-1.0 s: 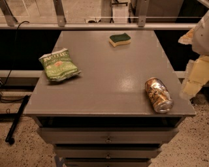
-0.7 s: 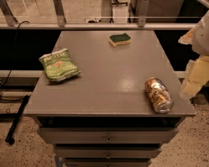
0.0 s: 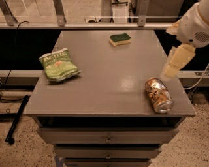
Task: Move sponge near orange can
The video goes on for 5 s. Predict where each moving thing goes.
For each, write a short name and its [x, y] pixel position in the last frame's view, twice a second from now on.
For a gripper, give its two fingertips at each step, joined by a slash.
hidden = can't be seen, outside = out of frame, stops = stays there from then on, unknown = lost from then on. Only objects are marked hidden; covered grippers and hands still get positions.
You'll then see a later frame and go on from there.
green and yellow sponge: [120, 39] [120, 39] [120, 39] [120, 39] [120, 39] [120, 39] [120, 39] [120, 38] [120, 35] [120, 32] [119, 34]
robot gripper: [164, 79]/[167, 31] [140, 57]/[152, 20] [132, 52]/[147, 18] [126, 51]/[142, 20] [116, 49]/[133, 26] [110, 48]/[126, 30] [110, 47]/[124, 33] [111, 44]/[118, 34] [113, 41]/[115, 32] [115, 39]/[112, 30] [115, 42]/[111, 32]

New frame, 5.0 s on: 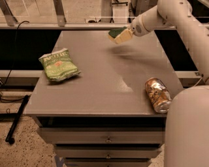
green and yellow sponge: [119, 34] [120, 40] [121, 45] [122, 46] [127, 50] [133, 57] [136, 66] [137, 68] [138, 70] [141, 72] [148, 78]
robot gripper: [115, 42]/[111, 32] [117, 47]/[113, 37] [119, 53]/[114, 42] [120, 54]/[116, 44] [126, 59]/[121, 48] [132, 66]/[126, 55] [134, 74]/[129, 63] [135, 76]/[130, 65] [135, 78]/[131, 67] [135, 79]/[135, 67] [134, 80]/[146, 66]

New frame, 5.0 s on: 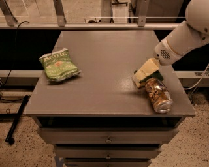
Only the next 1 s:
robot gripper: [134, 80]/[146, 66] [138, 77]/[158, 54] [150, 69]/[170, 47]

